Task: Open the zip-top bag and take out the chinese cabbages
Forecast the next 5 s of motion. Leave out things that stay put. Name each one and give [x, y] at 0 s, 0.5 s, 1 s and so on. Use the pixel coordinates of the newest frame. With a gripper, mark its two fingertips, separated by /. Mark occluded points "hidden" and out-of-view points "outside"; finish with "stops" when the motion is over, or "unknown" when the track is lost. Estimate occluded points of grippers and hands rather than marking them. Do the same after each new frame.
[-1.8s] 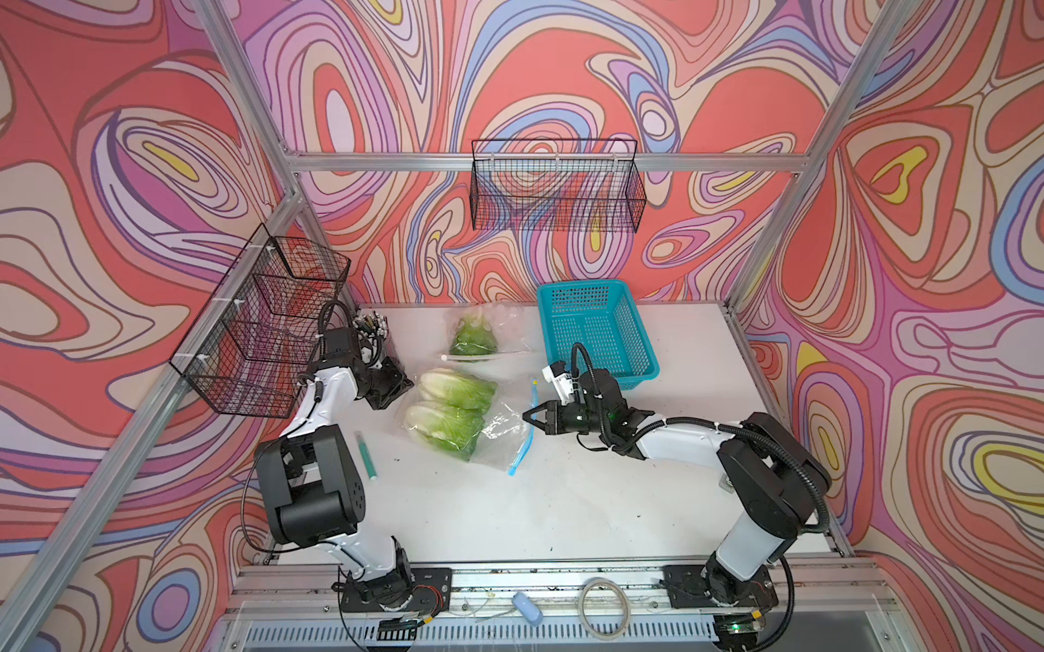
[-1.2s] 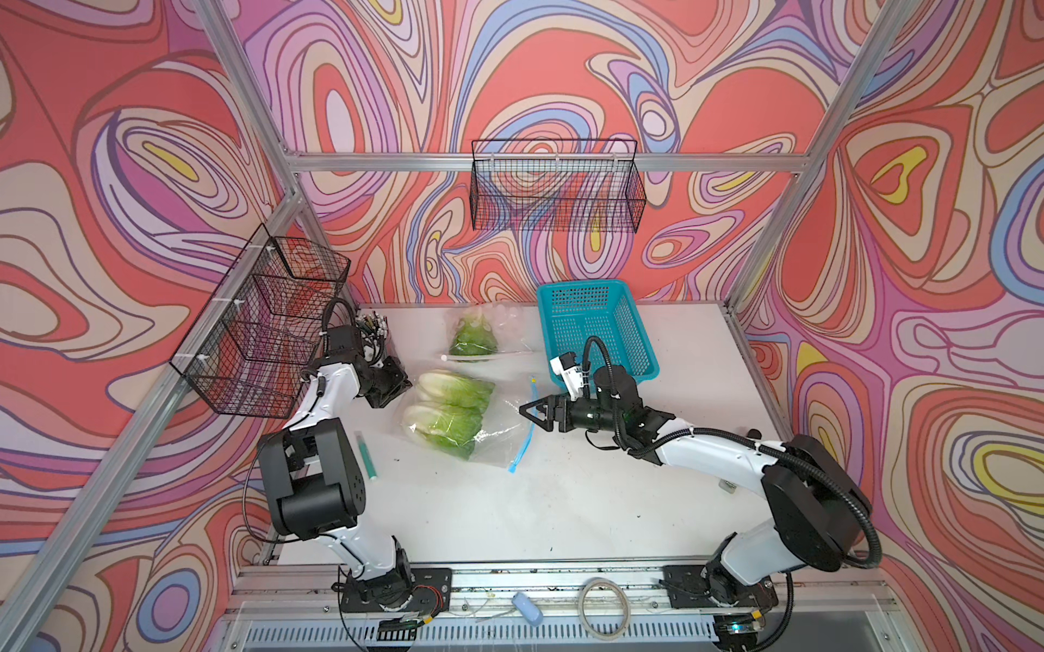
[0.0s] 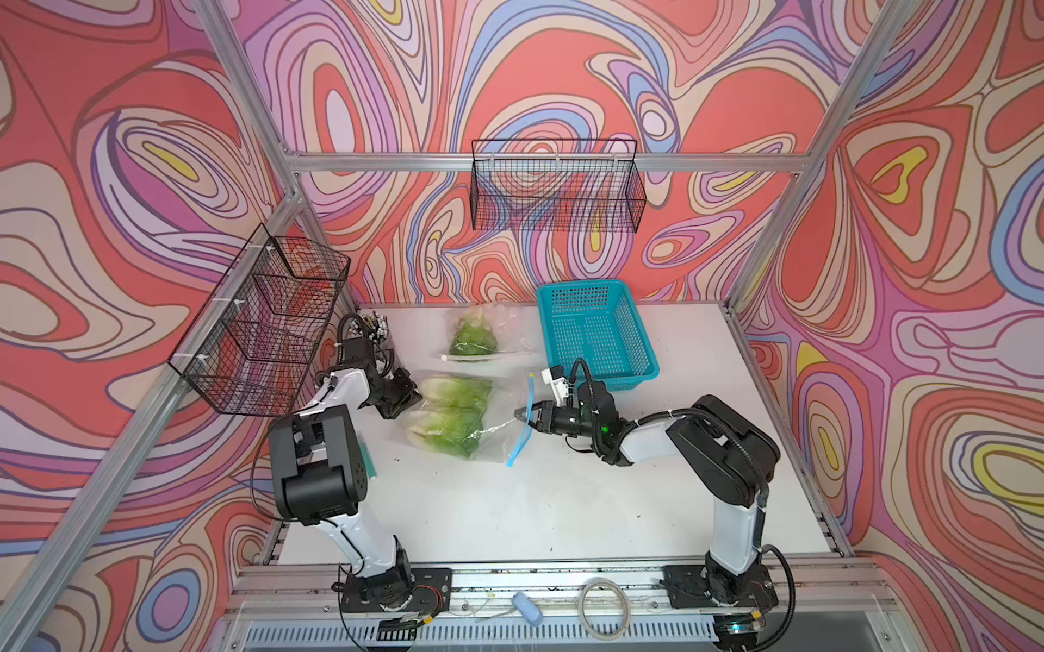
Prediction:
large pale-green chinese cabbage: [445, 430] [460, 435] [465, 438] [464, 440] [463, 442] [463, 442] [467, 443] [468, 443] [474, 443] [482, 444] [483, 445]
robot's left gripper: [421, 398]/[421, 398] [438, 412]/[438, 412] [443, 410]/[443, 410] [441, 408]/[441, 408] [442, 410]/[442, 410] [442, 409]/[442, 409] [447, 409]/[447, 409] [448, 408]/[448, 408] [441, 405]/[441, 404] [428, 410]/[428, 410] [420, 411]/[420, 411]
robot's right gripper: [515, 414]/[515, 414] [505, 422]/[506, 422] [496, 425]/[500, 425] [502, 440]/[509, 441] [487, 441]/[495, 442] [490, 442]/[490, 442] [486, 441]/[489, 443] [487, 441]/[487, 441] [494, 443]/[494, 443] [500, 441]/[500, 441] [504, 443]/[504, 443]

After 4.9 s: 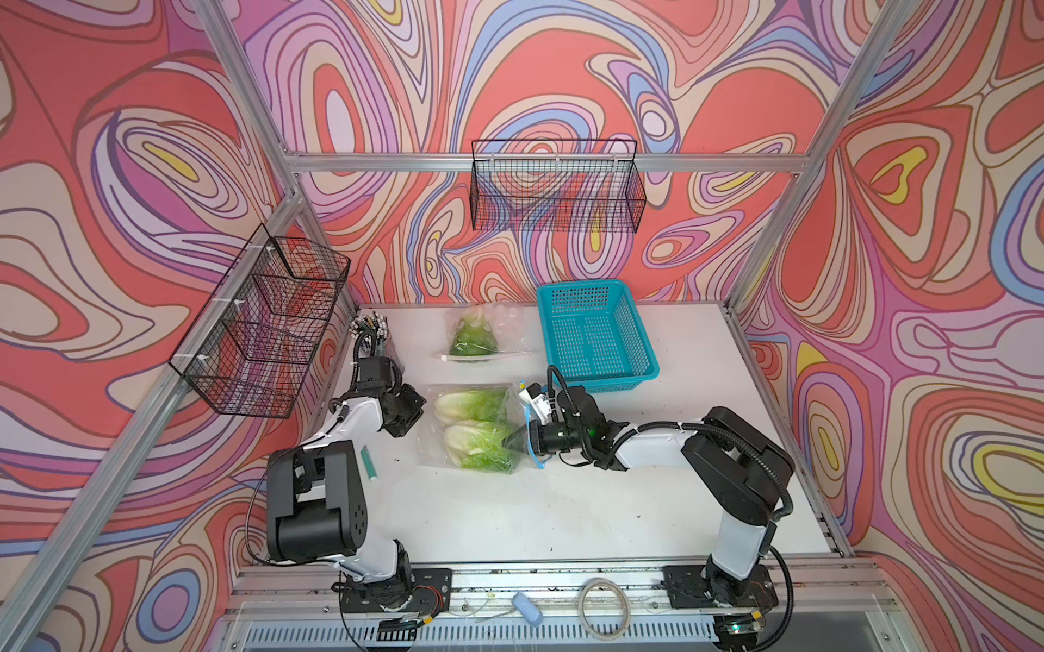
large pale-green chinese cabbage: [483, 445] [486, 445] [500, 438] [514, 430] [533, 426] [540, 424] [554, 413] [573, 406] [571, 366] [574, 339] [574, 332]
smaller green chinese cabbage: [471, 406] [470, 407] [462, 409] [453, 410] [450, 414] stops
robot's left gripper: [421, 411]/[421, 411] [418, 412]/[418, 412] [411, 412]/[411, 412] [401, 411]/[401, 411] [395, 411]/[395, 411] [394, 411]/[394, 411] [393, 411]/[393, 411] [392, 411]/[392, 411] [393, 410]/[393, 410] stops
robot's right gripper: [503, 444]/[503, 444] [507, 442]/[507, 442] [518, 437]/[518, 437] [531, 429]/[531, 429] [546, 419]/[546, 419] [557, 415]/[557, 415] [573, 402]/[573, 402] [586, 395]/[586, 395] [582, 360]/[582, 360] [584, 325]/[584, 325] [576, 321]/[576, 321]

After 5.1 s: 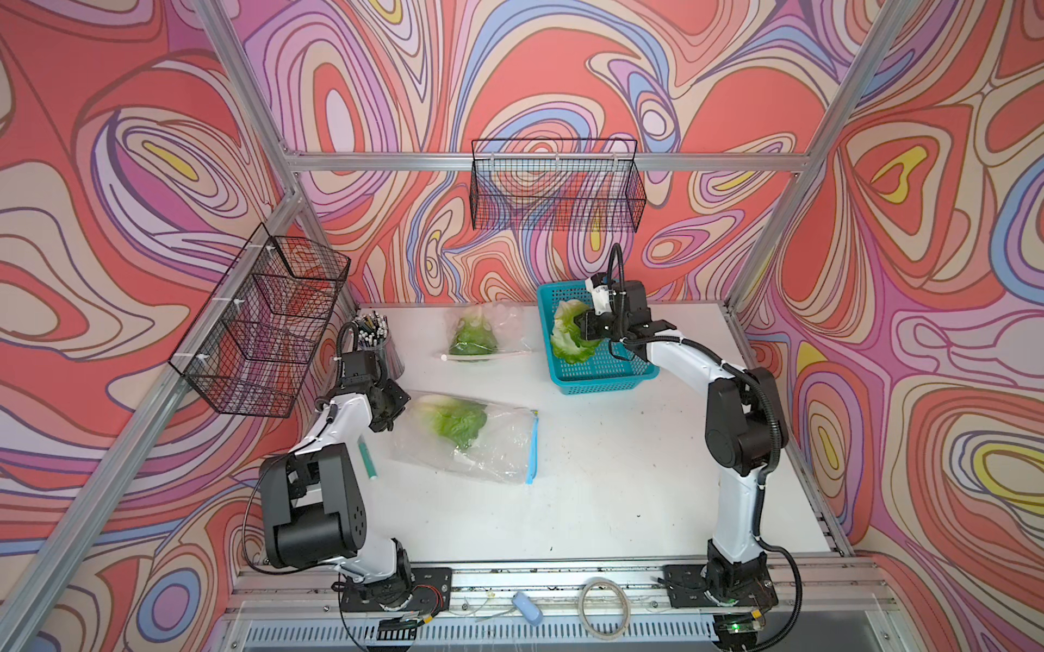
robot's left gripper: [400, 407]/[400, 407] [400, 406]/[400, 406] [401, 406]/[401, 406] [401, 406]/[401, 406] [402, 405]/[402, 405] [411, 405]/[411, 405] [413, 403]/[413, 403] [412, 404]/[412, 404] [412, 404]/[412, 404] [414, 405]/[414, 405] [423, 407]/[423, 407]
robot's right gripper: [575, 319]/[575, 319] [568, 319]/[568, 319] [565, 320]/[569, 320] [562, 326]/[576, 327] [572, 330]/[590, 332] [566, 338]/[588, 337] [562, 401]/[578, 401] [561, 430]/[569, 432] [543, 444]/[547, 446] [522, 442]/[525, 444] [512, 436]/[515, 441]

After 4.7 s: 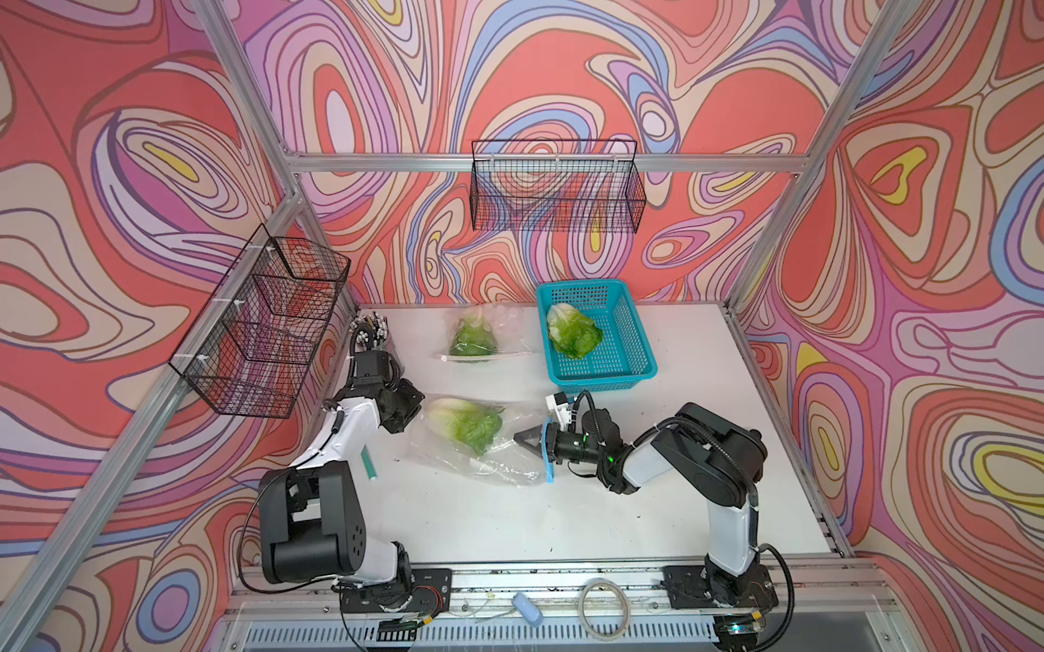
clear zip-top bag with blue seal: [480, 438] [481, 437] [480, 437] [480, 435] [479, 435] [477, 434] [476, 432] [475, 433] [471, 436] [462, 437] [455, 436]
smaller green chinese cabbage: [467, 424] [468, 425] [470, 425] [470, 425] [469, 425] [468, 425] [469, 425] [472, 428] [478, 434] [486, 438] [497, 438]
robot's left gripper: [419, 406]/[419, 406] [425, 407]/[425, 407] [430, 408]/[430, 408] [431, 408]/[431, 408] [432, 408]/[432, 408] [433, 408]/[433, 408] [438, 408]/[438, 408] [433, 404]/[433, 404] [416, 406]/[416, 406] [400, 406]/[400, 406] [392, 404]/[392, 404]
robot's right gripper: [515, 437]/[517, 440] [505, 429]/[506, 431] [498, 432]/[501, 435] [491, 429]/[496, 435] [490, 429]/[492, 431] [488, 425]/[490, 428] [483, 422]/[484, 423] [488, 428]/[488, 428] [495, 434]/[495, 434] [502, 435]/[502, 435] [509, 434]/[509, 434]

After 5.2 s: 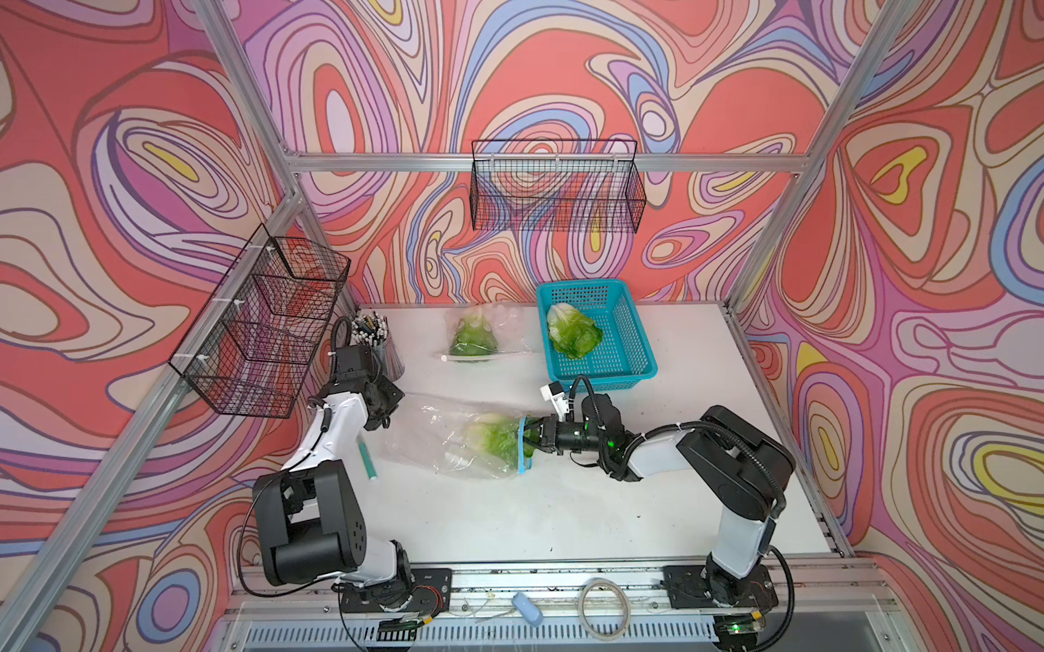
smaller green chinese cabbage: [502, 438] [516, 437] [529, 435] [544, 432] [563, 426] [577, 406] [590, 371] [602, 338] [611, 316] [613, 302] [609, 312]
robot's right gripper: [514, 433]/[514, 433] [526, 429]/[526, 429] [535, 432]/[535, 432] [550, 425]/[550, 425] [566, 426]/[566, 426] [581, 404]/[581, 404] [592, 369]/[592, 369] [607, 335]/[607, 335] [613, 307]/[613, 307] [612, 295]/[612, 295] [609, 304]/[609, 304]

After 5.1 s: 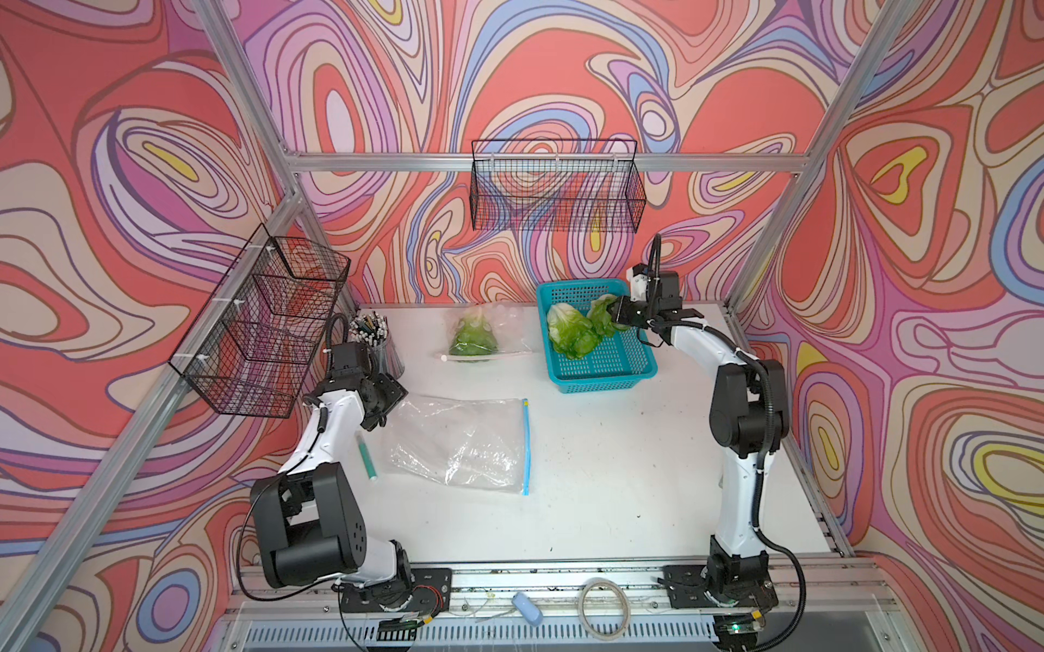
robot's right gripper: [608, 308]/[608, 308] [608, 317]/[612, 319] [609, 325]/[629, 331] [610, 336]/[639, 339] [612, 338]/[643, 337] [593, 342]/[618, 338] [528, 349]/[544, 340] [498, 377]/[511, 362] [495, 384]/[506, 355] [501, 375]/[512, 347] [499, 369]/[505, 350]

